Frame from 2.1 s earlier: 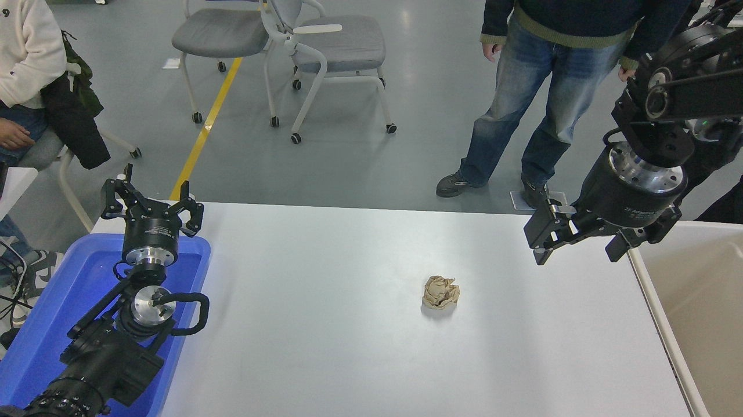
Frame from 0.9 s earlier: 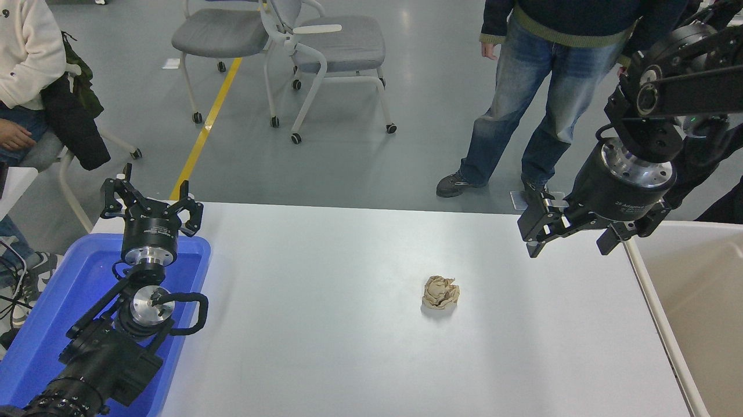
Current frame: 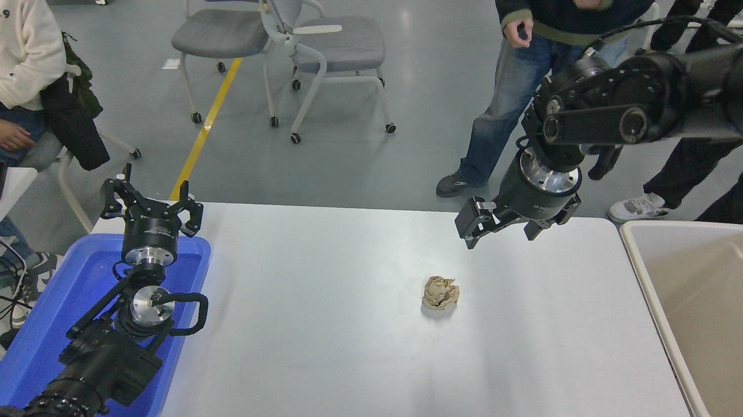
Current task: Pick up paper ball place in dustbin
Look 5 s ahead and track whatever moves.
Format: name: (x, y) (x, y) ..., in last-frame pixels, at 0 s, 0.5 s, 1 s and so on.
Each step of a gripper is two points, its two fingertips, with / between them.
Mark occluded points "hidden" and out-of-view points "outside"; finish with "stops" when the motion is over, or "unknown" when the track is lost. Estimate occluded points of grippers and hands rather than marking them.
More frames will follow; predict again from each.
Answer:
crumpled brown paper ball: (440, 293) (440, 293) (440, 293) (440, 293) (440, 293) (440, 293) (440, 293) (437, 293) (431, 295) (418, 286) (452, 240)
robot's right gripper: (476, 241)/(531, 234) (438, 229)/(485, 227) (442, 243)/(485, 246) (440, 253)/(481, 259) (424, 274)/(464, 283) (424, 293)/(464, 299) (427, 291)/(463, 296) (437, 292)/(446, 293) (436, 292)/(436, 292) (413, 284)/(413, 284) (455, 232)/(455, 232)

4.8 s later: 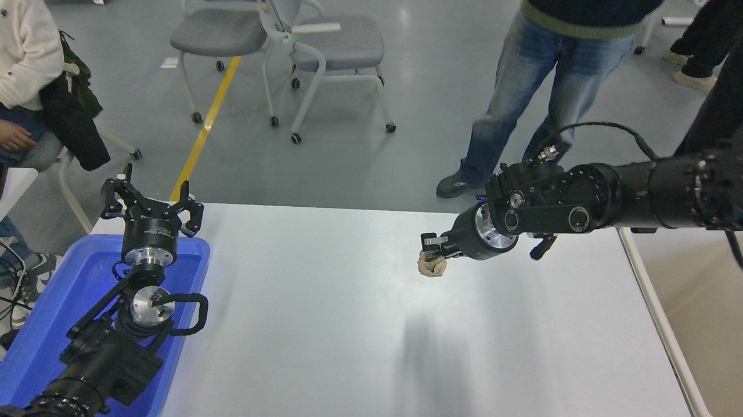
crumpled brown paper ball: (432, 263) (486, 202) (592, 106) hidden hidden hidden (741, 322) (731, 323) hidden hidden hidden
robot's right gripper: (433, 256)/(433, 256) (494, 188)/(494, 188) (608, 93)/(608, 93) outside outside outside outside outside outside outside (730, 184)/(736, 231)

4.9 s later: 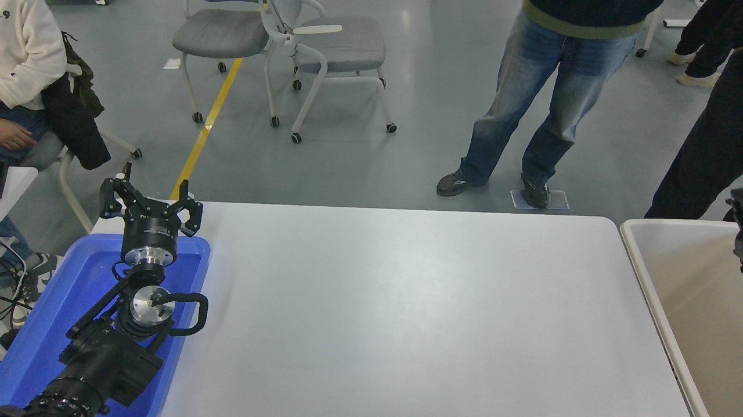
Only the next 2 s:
robot's right gripper: (735, 203)/(741, 250) (678, 120)/(678, 168) (577, 83)/(556, 132) (514, 98)/(487, 143) (511, 133)/(480, 171)

